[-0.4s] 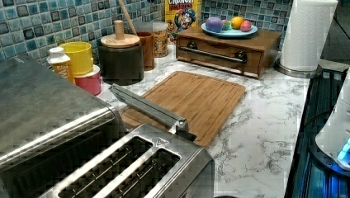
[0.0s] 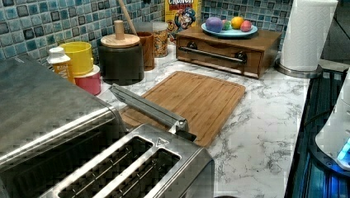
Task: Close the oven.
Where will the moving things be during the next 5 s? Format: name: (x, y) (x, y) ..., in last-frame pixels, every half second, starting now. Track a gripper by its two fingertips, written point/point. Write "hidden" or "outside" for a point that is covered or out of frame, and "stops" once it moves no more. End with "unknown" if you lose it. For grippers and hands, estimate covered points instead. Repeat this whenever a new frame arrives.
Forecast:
black robot gripper: outside outside outside (167, 85)/(171, 87) (161, 83)/(164, 85) (156, 86)/(159, 88) (152, 93)/(156, 96) (149, 101)/(153, 103) (149, 109)/(153, 111) (149, 113)/(153, 115) (144, 108)/(148, 110)

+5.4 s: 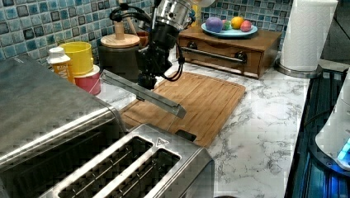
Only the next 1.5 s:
glass oven door with metal handle: (129, 112) (123, 107) (114, 103) (105, 105)
black robot gripper: (138, 99)/(142, 101) (130, 91)/(134, 93) (109, 80)/(114, 83) (75, 65)/(80, 67)

